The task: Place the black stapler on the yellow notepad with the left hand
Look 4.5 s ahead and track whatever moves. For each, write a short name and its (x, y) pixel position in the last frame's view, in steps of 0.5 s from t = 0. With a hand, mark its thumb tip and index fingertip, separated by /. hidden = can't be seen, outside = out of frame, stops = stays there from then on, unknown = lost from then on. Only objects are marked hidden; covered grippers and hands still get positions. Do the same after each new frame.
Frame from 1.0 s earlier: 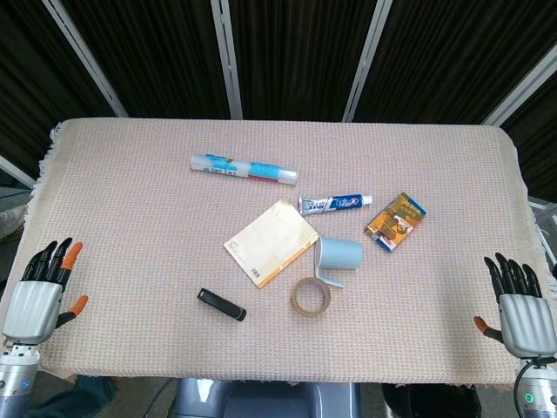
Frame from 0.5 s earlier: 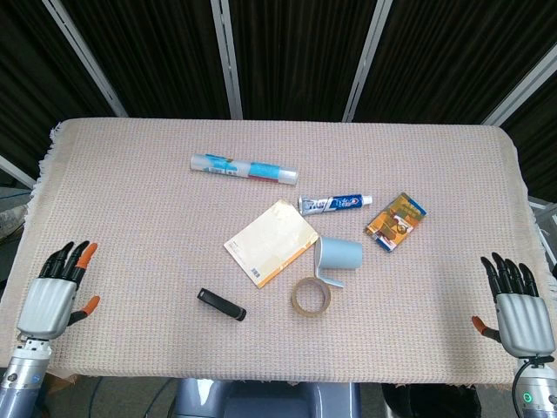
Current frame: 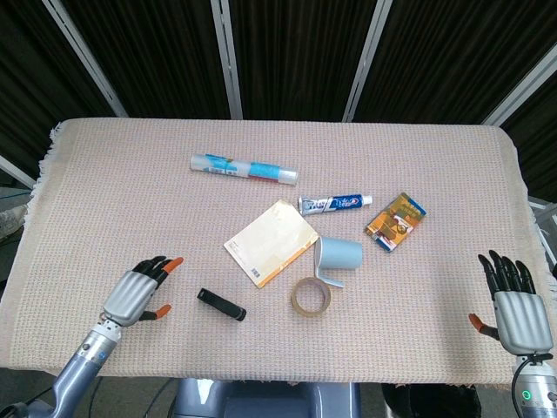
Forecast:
black stapler: (221, 304) (221, 304) (221, 304) (225, 300) (214, 273) (261, 260) (256, 249) stops
left robot hand: (169, 307)/(182, 259) (212, 316)/(231, 278) (221, 310)/(236, 286) (227, 307)/(231, 293) (214, 280)/(218, 266) (262, 268)/(265, 254) (258, 257)/(261, 243) (260, 259)/(273, 218) (252, 263)/(267, 211) (160, 277)/(175, 224)
right robot hand: (471, 315)/(480, 255) (473, 314)/(484, 254) (477, 314)/(489, 254) (479, 315)/(492, 254) (475, 316)/(487, 256) (474, 316)/(486, 255) (479, 313)/(492, 253) (480, 310)/(494, 250) (479, 311)/(492, 251) (478, 313)/(490, 253)

